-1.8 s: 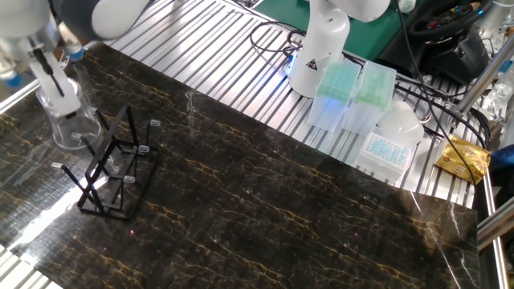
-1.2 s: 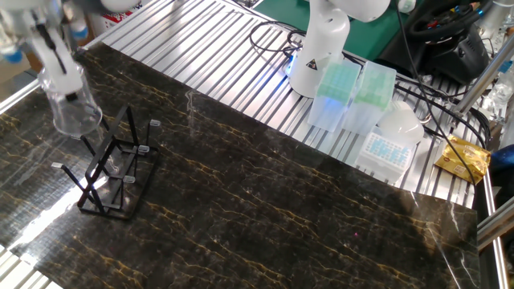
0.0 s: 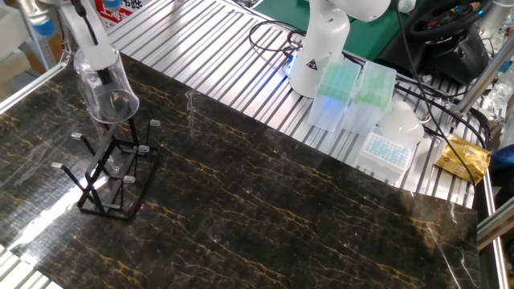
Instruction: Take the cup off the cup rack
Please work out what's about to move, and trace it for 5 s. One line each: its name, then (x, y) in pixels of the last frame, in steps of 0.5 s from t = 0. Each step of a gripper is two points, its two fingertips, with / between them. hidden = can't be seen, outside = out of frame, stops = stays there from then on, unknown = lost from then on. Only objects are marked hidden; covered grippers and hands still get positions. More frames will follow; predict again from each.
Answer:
clear glass cup with handle: (106, 85) (110, 89) (113, 92) (119, 96) (129, 103) (141, 112) (161, 129) (177, 150) (184, 167) (189, 176) (194, 180)
gripper: (91, 54)/(106, 80) (99, 59)/(113, 85) (104, 64)/(119, 91) (101, 64)/(120, 90) (103, 67)/(126, 91) (132, 84)/(153, 110) (157, 103)/(177, 130) (167, 126)/(188, 152) (174, 142)/(194, 167) (181, 151)/(200, 177) (188, 158)/(206, 183)

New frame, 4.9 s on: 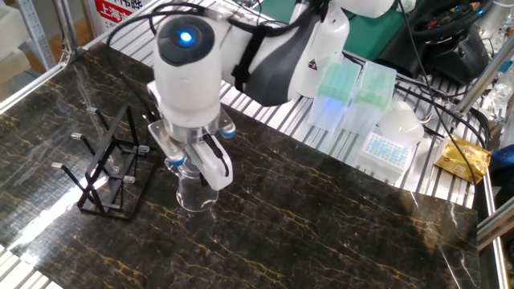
clear glass cup with handle: (193, 181) (200, 180) (205, 179) stops
gripper: (186, 156)/(204, 182) (193, 158)/(211, 182) (199, 157)/(216, 181) (198, 161)/(214, 186) stops

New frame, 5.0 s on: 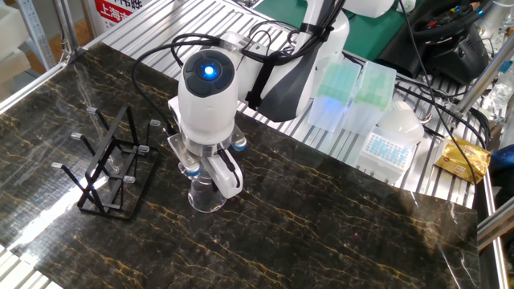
gripper: (199, 162)/(215, 187) (199, 162)/(215, 187) (197, 158)/(217, 188) (196, 148)/(217, 180) (191, 126)/(214, 158) (184, 103)/(209, 135) (176, 82)/(206, 111) (179, 80)/(210, 108) (179, 80)/(210, 108) (179, 80)/(210, 108) (202, 100)/(202, 100)

